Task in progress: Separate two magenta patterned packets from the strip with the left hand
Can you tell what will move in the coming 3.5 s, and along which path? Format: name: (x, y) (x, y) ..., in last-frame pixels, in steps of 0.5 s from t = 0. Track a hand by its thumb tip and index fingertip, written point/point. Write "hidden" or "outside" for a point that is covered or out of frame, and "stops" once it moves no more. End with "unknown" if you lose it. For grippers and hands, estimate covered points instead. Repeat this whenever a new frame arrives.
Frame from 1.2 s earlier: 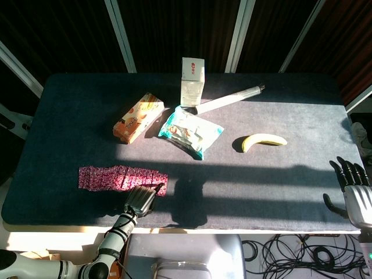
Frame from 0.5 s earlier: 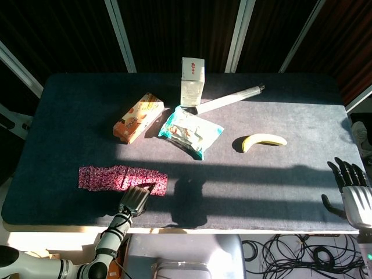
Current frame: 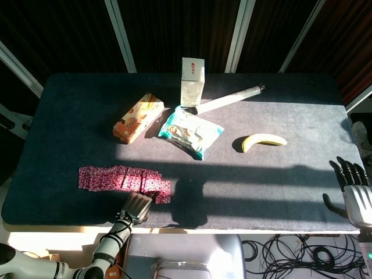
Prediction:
magenta patterned packet: (162, 192) (167, 210) stops
magenta patterned packet: (152, 183) (152, 183) (152, 183) (154, 184) (164, 186) (175, 189) (180, 190) (181, 191)
left robot hand: (148, 209)/(159, 192) (153, 223)/(164, 209) (139, 206)/(150, 188) (139, 202)/(149, 184) (149, 205)/(159, 186) (159, 208)/(170, 189) (158, 203)/(170, 181) (114, 201)/(121, 173)

